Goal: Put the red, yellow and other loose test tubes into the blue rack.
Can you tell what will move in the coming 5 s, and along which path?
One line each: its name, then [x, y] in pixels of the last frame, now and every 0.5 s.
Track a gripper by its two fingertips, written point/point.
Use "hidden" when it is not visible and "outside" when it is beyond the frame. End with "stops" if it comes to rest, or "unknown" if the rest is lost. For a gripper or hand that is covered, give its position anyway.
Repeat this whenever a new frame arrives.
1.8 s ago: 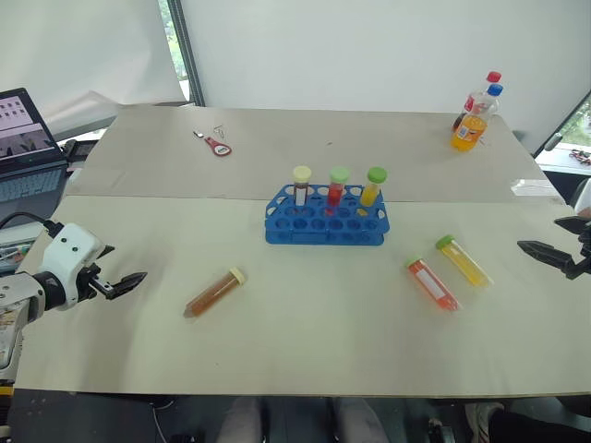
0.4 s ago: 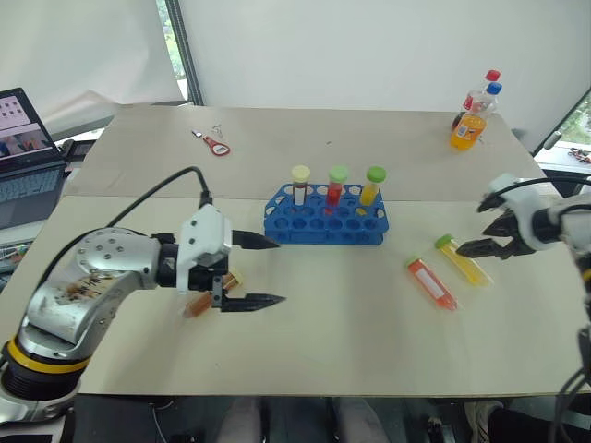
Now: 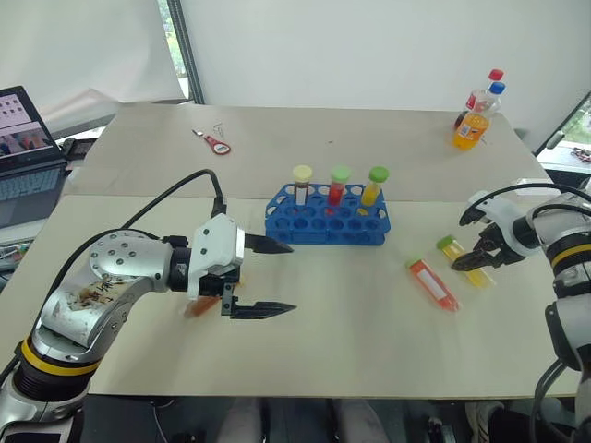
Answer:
yellow test tube with green cap: [465, 262] [448, 239] [411, 211] [372, 192] [374, 197] [376, 198] [376, 206] [377, 212] stops
red test tube with green cap: [432, 283] [430, 282] [430, 283] [433, 284] [431, 283] [427, 282] [426, 281] [429, 282] [432, 283] [427, 274] [386, 235]
left gripper: [297, 306]/[295, 251] [288, 302]/[282, 249] [284, 292]/[275, 242] [286, 280]/[275, 233] [290, 276]/[276, 230] [295, 266]/[277, 222] [301, 257]/[281, 215] [287, 297]/[279, 248] [272, 340]/[275, 284] [275, 337]/[274, 282] [268, 316]/[261, 266]
right gripper: [451, 268]/[460, 224] [435, 245]/[448, 220] [399, 215]/[417, 204] [361, 193]/[381, 185] [364, 194]/[384, 189] [365, 194]/[385, 193] [366, 219]/[395, 211] [386, 254]/[412, 228] [409, 276]/[419, 240] [407, 272]/[408, 240] [369, 228]/[381, 210]

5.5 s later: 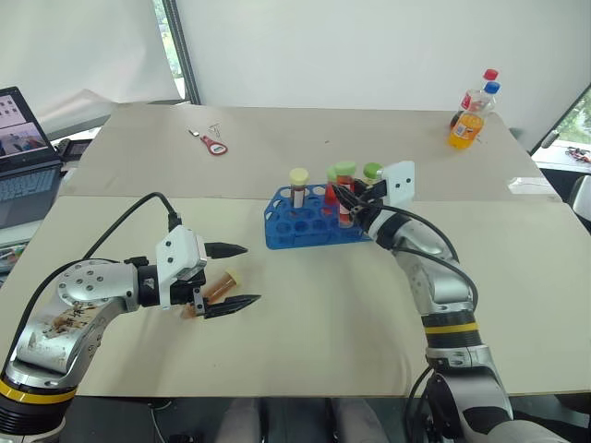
yellow test tube with green cap: [376, 211] [376, 210] [376, 209] [375, 209] [379, 210] [382, 210] [384, 211] [387, 212] [390, 212] stops
red test tube with green cap: [345, 195] [340, 202] [339, 210] [338, 214] [342, 214] [346, 214] [347, 214] [350, 214] [354, 215] stops
brown test tube with cream cap: [211, 294] [210, 295] [208, 295] [209, 295] [212, 293] [214, 291] [215, 279] [298, 212] [323, 198] [326, 201] [325, 206]
blue test tube rack: [325, 217] [324, 217] [323, 217] [323, 217] [327, 216] [330, 216] [332, 216] [335, 216] [338, 216] stops
left gripper: [261, 295]/[248, 250] [259, 288]/[245, 245] [257, 279]/[240, 240] [227, 279]/[209, 241] [215, 295]/[199, 261] [227, 297]/[215, 274] [228, 281]/[220, 265] [313, 212]/[298, 196] [338, 197]/[323, 184] [341, 197]/[326, 187] [338, 201]/[321, 193]
right gripper: [331, 185]/[354, 179] [327, 196]/[353, 188] [326, 208]/[355, 199] [338, 231]/[365, 211] [346, 270]/[362, 239] [341, 287]/[353, 255] [346, 290]/[359, 258] [369, 286]/[392, 253] [381, 288]/[409, 258] [386, 288]/[417, 260] [387, 274]/[422, 249]

